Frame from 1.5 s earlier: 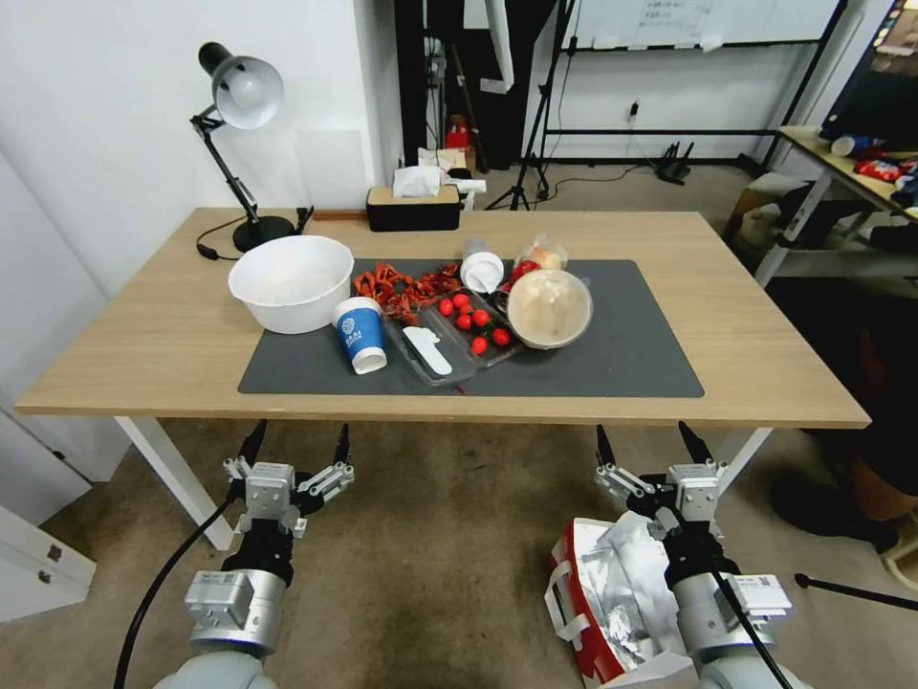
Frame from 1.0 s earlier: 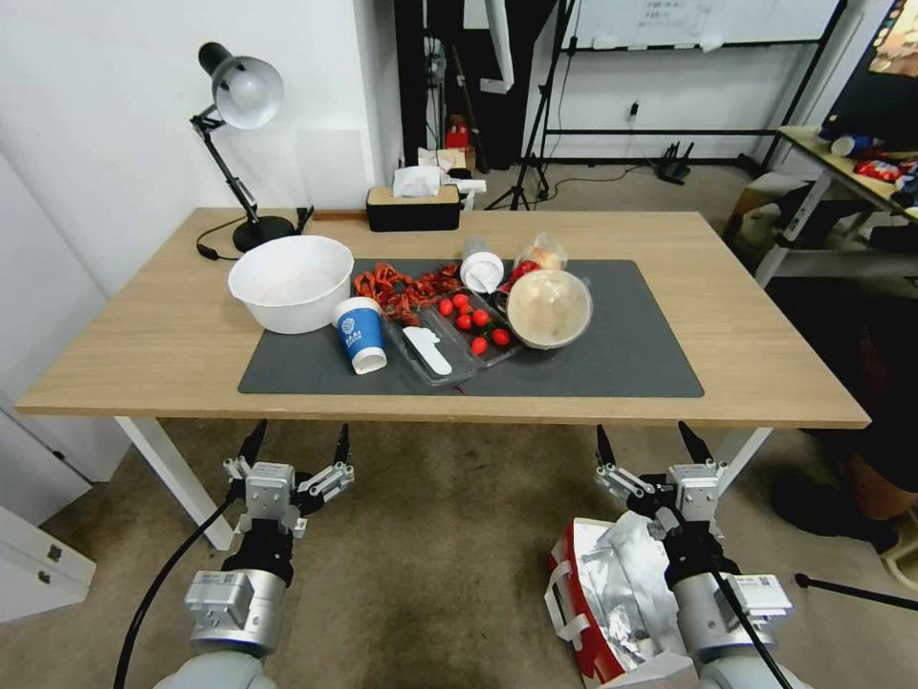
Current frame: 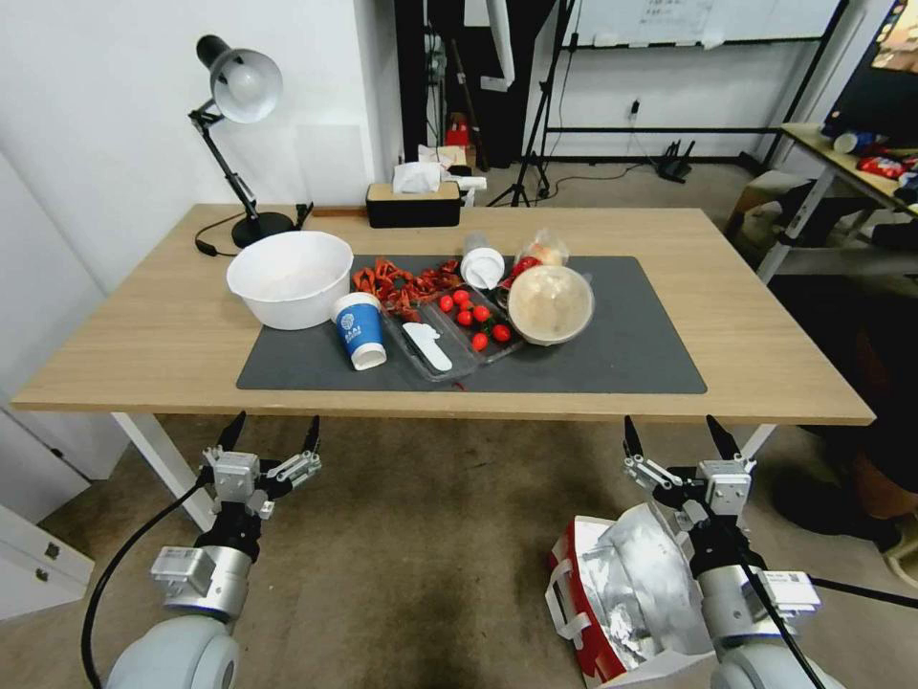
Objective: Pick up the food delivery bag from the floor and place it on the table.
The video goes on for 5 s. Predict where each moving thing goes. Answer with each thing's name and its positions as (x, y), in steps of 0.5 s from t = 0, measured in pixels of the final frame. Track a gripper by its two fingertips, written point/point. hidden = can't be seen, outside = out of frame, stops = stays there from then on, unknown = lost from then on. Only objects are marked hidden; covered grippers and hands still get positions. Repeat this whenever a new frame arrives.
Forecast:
red and white delivery bag: (627, 600) (630, 596) (634, 593) (637, 590) (640, 586) (643, 583) (646, 581) (649, 576) (651, 572) (656, 567) (661, 562)
robot's left gripper: (247, 412)/(318, 416) (246, 417)/(317, 420) (252, 418)/(322, 422) (257, 418)/(327, 423) (259, 416)/(328, 422) (261, 417)/(329, 422) (261, 417)/(329, 422) (264, 417)/(332, 423) (271, 416)/(339, 424) (269, 413)/(337, 421) (277, 413)/(344, 422)

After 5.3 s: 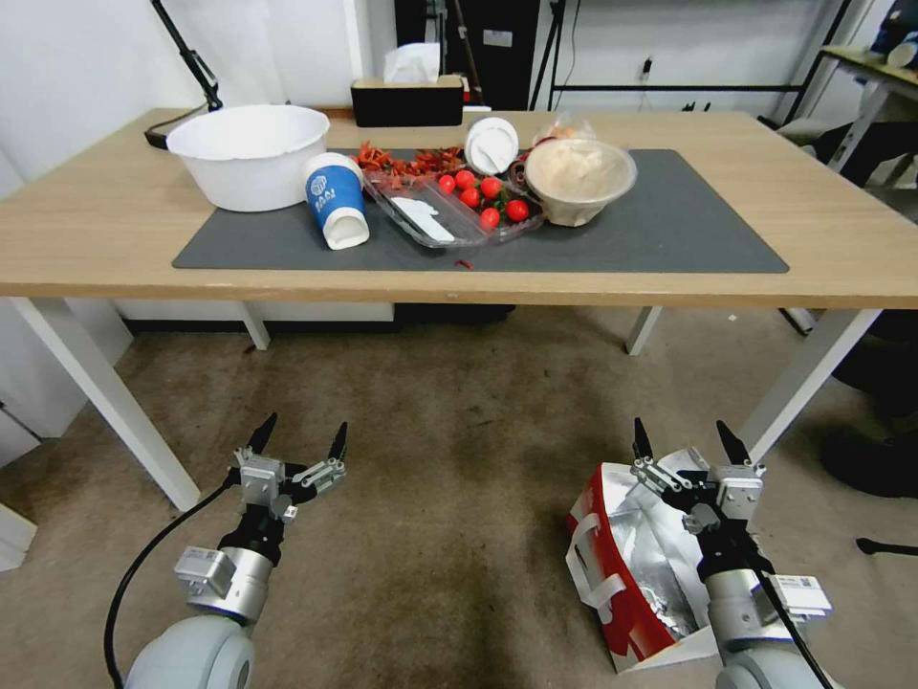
red and white delivery bag: (664, 560) (670, 556) (677, 553) (683, 550) (690, 546) (697, 542) (703, 538) (704, 538) (705, 539) (699, 541) (693, 540)
robot's left gripper: (279, 414)/(346, 423) (279, 414)/(346, 423) (285, 414)/(352, 423) (288, 416)/(354, 425) (289, 415)/(355, 424) (292, 417)/(358, 426) (292, 418)/(358, 427) (309, 415)/(375, 427) (323, 418)/(389, 431) (326, 417)/(392, 429) (317, 414)/(383, 425)
robot's right gripper: (719, 424)/(640, 421) (719, 424)/(640, 421) (717, 424)/(638, 421) (715, 425)/(637, 423) (717, 424)/(638, 422) (717, 425)/(638, 422) (716, 425)/(638, 423) (813, 422)/(730, 424) (791, 475)/(729, 475) (759, 491)/(729, 491) (748, 494)/(747, 494)

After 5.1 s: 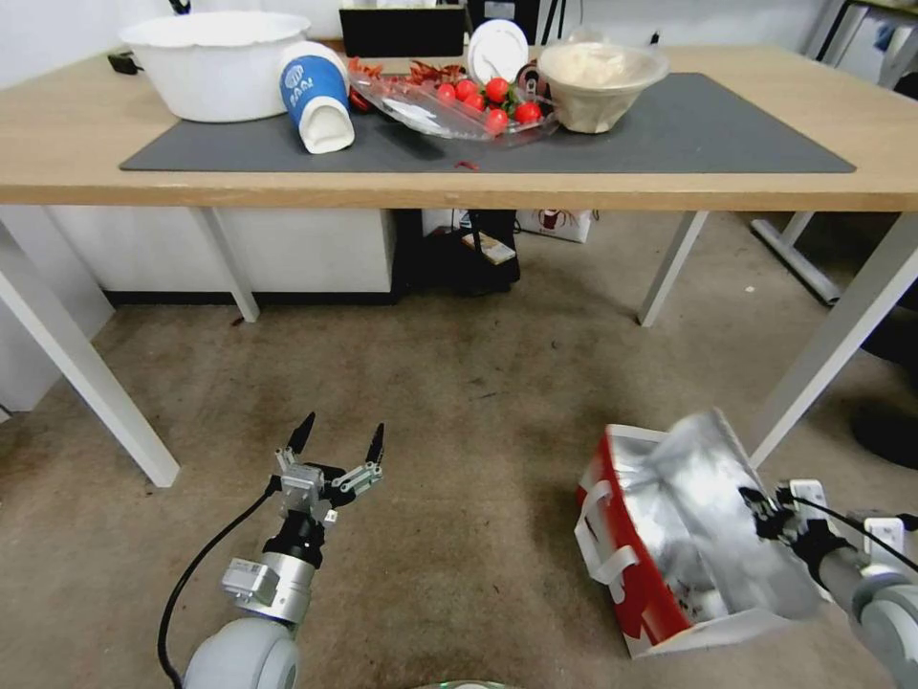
red and white delivery bag: (693, 540) (599, 522) (560, 522) (581, 549) (569, 552) (557, 555) (553, 556) (550, 557) (546, 558) stops
robot's left gripper: (317, 414)/(383, 425) (306, 410)/(372, 420) (291, 401)/(358, 411) (288, 402)/(354, 412) (289, 400)/(355, 411) (288, 399)/(355, 410) (288, 400)/(355, 411) (280, 409)/(348, 419) (273, 410)/(342, 419) (266, 411)/(335, 419) (265, 411)/(333, 419)
robot's right gripper: (741, 487)/(741, 487) (629, 397)/(628, 397) (589, 389)/(588, 389) (584, 395)/(584, 396) (572, 399)/(571, 400) (560, 404)/(560, 405) (552, 411)/(552, 412) (549, 410)/(549, 411) (545, 412)/(545, 412) (538, 415)/(538, 415) (535, 418)/(535, 418)

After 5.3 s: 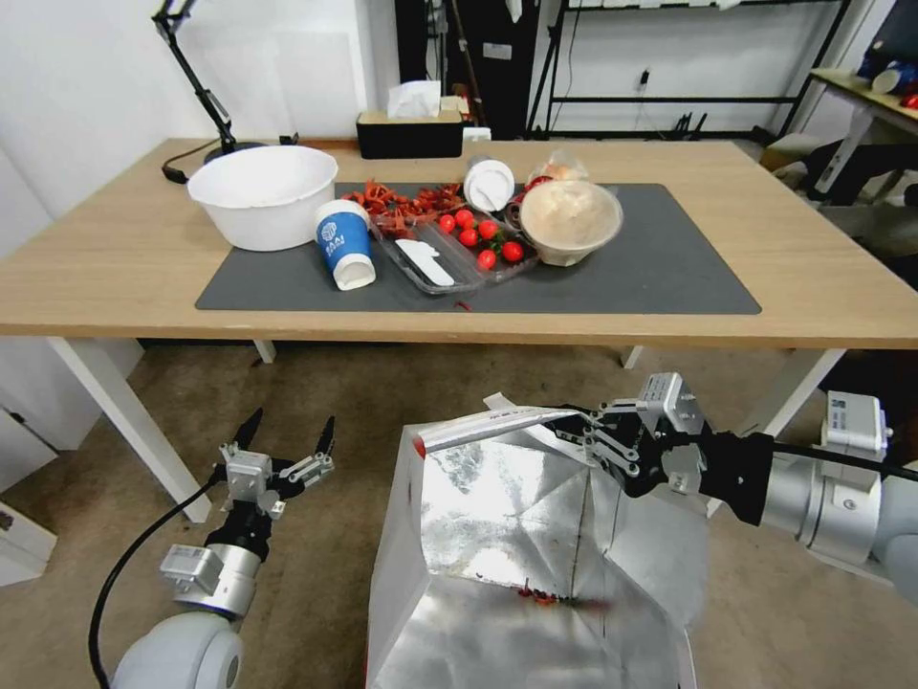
red and white delivery bag: (538, 558) (538, 557) (536, 558) (536, 558) (536, 557) (536, 555) (534, 554) (534, 554) (531, 551) (528, 545) (635, 382)
robot's left gripper: (265, 409)/(333, 418) (261, 410)/(330, 418) (258, 410)/(327, 417) (260, 411)/(329, 418) (259, 411)/(328, 418) (259, 409)/(328, 416) (255, 407)/(325, 414) (260, 407)/(329, 415) (261, 407)/(330, 415) (273, 405)/(340, 414) (288, 408)/(354, 419)
robot's right gripper: (535, 415)/(535, 416) (535, 415)/(535, 415) (531, 418)/(531, 419) (531, 418)/(531, 418) (532, 416)/(532, 417) (531, 414)/(531, 415) (533, 414)/(532, 414) (533, 413)/(533, 414) (532, 415)/(532, 415) (542, 386)/(541, 386) (754, 201)/(754, 201)

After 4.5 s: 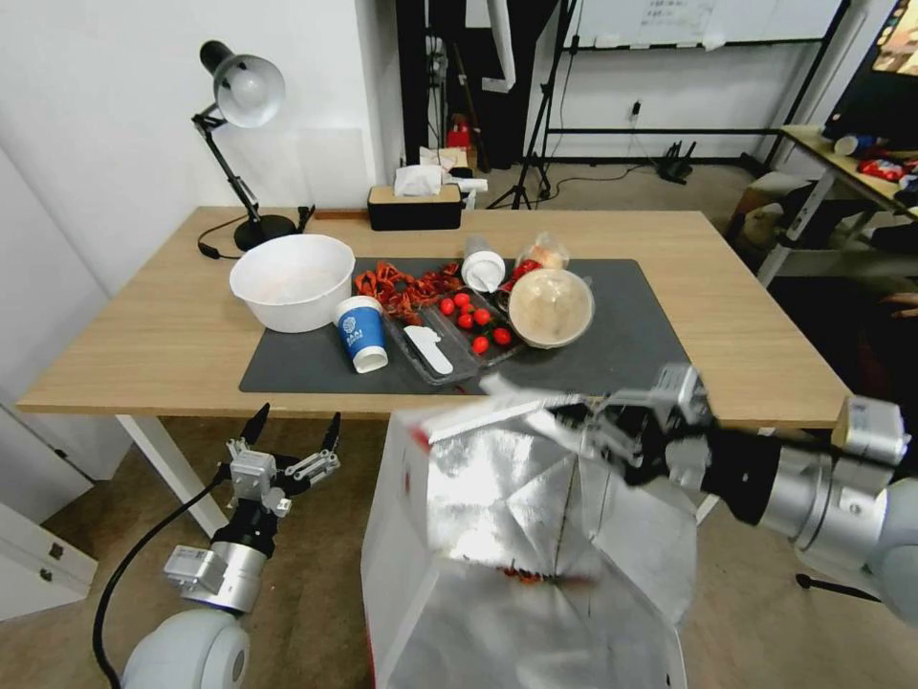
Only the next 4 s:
red and white delivery bag: (528, 545) (635, 382) (724, 251) (734, 249) (722, 247) (694, 248) stops
robot's left gripper: (273, 405)/(340, 414) (288, 408)/(354, 419) (293, 410)/(359, 421) (295, 410)/(361, 421) (296, 407)/(362, 419) (291, 406)/(358, 416) (288, 401)/(354, 408) (287, 402)/(353, 409) (275, 408)/(342, 413)
robot's right gripper: (542, 386)/(541, 386) (754, 201)/(754, 201) (861, 199)/(860, 199) (854, 234)/(854, 233) (859, 228)/(839, 211) (864, 191)/(806, 185) (822, 392)/(735, 397) (785, 418)/(710, 421) (777, 400)/(701, 409)

